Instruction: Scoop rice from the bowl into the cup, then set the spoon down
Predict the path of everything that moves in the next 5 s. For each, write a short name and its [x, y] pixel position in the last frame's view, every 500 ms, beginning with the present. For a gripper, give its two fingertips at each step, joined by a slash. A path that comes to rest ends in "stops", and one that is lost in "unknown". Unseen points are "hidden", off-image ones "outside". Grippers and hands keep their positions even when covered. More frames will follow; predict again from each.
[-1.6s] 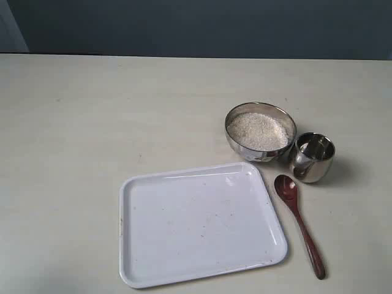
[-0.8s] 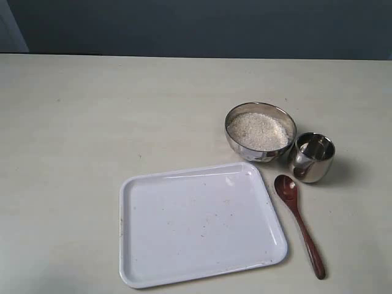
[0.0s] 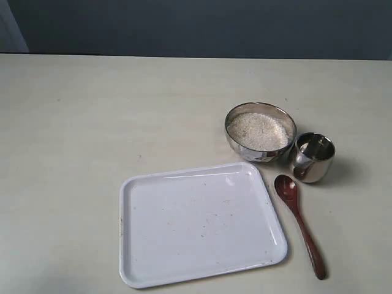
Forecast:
dark red wooden spoon: [299, 222] [299, 222] [299, 222] [299, 222] [299, 222] [299, 222] [300, 223] [300, 223] [301, 223] [325, 176] [342, 100]
robot's right gripper: outside [317, 205]/[317, 205] [306, 247]/[328, 239] [299, 249]/[323, 243] [299, 257]/[324, 253] [295, 254]/[318, 251] [301, 260]/[318, 258] [302, 260]/[317, 258] [305, 263]/[317, 262] [323, 261]/[335, 258] [365, 129]/[371, 118]

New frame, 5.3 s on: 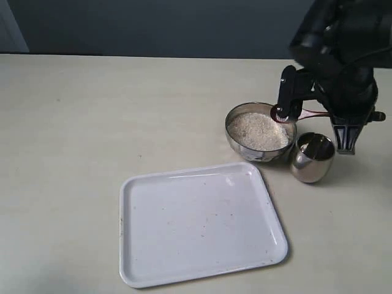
dark red wooden spoon: [323, 115] [312, 102] [301, 111] [287, 119] [283, 120] [282, 122] [281, 125] [279, 129] [278, 127] [280, 126] [283, 126]
robot's right gripper: [362, 126]/[363, 114] [344, 110]/[344, 98] [337, 108]/[336, 97] [320, 112]/[318, 102] [319, 105]/[315, 95] [320, 114]/[315, 104] [318, 96]/[314, 86] [317, 116]/[313, 106] [317, 126]/[313, 116] [315, 134]/[313, 124] [316, 131]/[316, 121]

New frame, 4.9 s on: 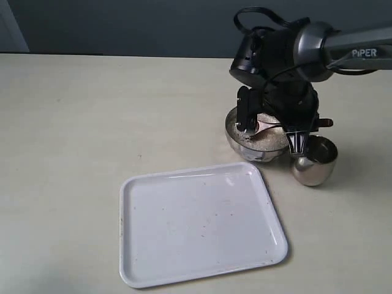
dark red wooden spoon: [282, 126] [290, 126] [288, 123] [299, 113] [313, 118] [327, 123] [341, 129] [353, 144] [361, 144] stops
robot's right gripper: [313, 133]/[313, 123] [323, 142]/[325, 133] [321, 141]/[324, 131] [329, 138]/[334, 129] [328, 148]/[333, 140] [341, 157]/[345, 148] [372, 158]/[378, 150] [389, 180]/outside outside outside outside

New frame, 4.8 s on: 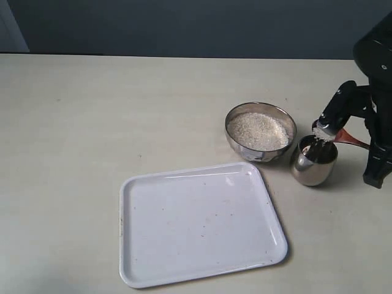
dark red wooden spoon: [361, 145] [362, 145] [362, 144] [359, 141] [360, 140] [357, 144] [359, 142] [360, 140] [358, 136] [355, 136] [308, 147]
robot's right gripper: outside outside outside outside outside outside outside outside outside outside [370, 175]/[374, 162]

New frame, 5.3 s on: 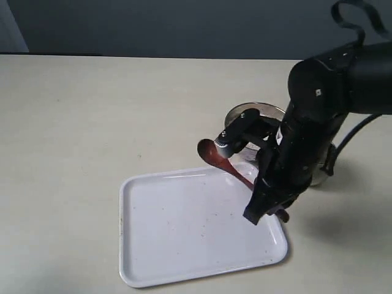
dark red wooden spoon: [239, 176] [231, 190] [227, 202] [226, 206] stops
robot's right gripper: [265, 212]/[272, 203] [254, 225]/[260, 217] [249, 235]/[256, 226] [250, 241]/[258, 229] [245, 169]/[245, 169] outside outside outside outside outside outside

